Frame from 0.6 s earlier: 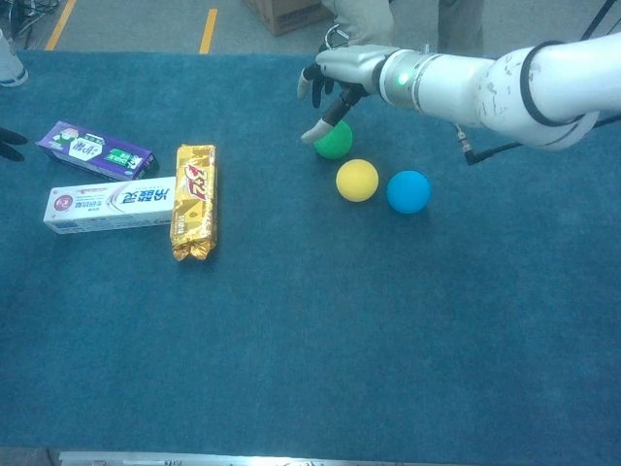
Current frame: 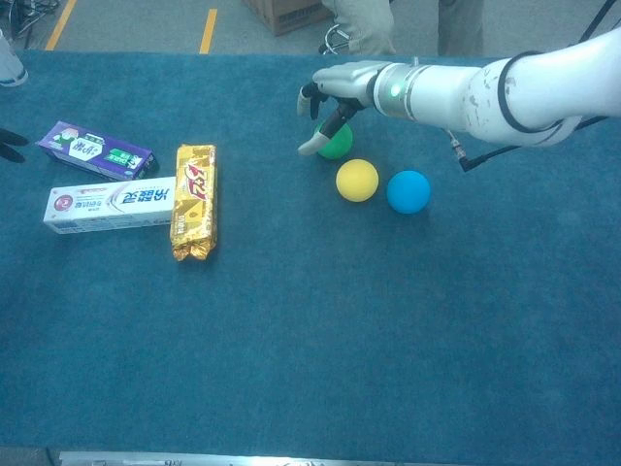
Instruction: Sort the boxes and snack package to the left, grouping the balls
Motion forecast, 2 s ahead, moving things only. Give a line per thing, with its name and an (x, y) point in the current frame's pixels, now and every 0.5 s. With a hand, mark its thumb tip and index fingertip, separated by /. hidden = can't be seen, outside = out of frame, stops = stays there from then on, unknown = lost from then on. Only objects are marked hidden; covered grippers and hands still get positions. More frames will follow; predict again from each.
green ball: (333, 140) (346, 153) (360, 159) stops
yellow ball: (357, 181) (358, 186) (352, 195) stops
right robot hand: (301, 150)/(300, 113) (332, 173)/(329, 135) (367, 176)/(361, 137) (382, 151)/(369, 102) (467, 99)/(451, 24)
left robot hand: (0, 225)/(24, 161) (0, 227)/(28, 162) (3, 229)/(36, 163) (2, 217)/(33, 152) outside

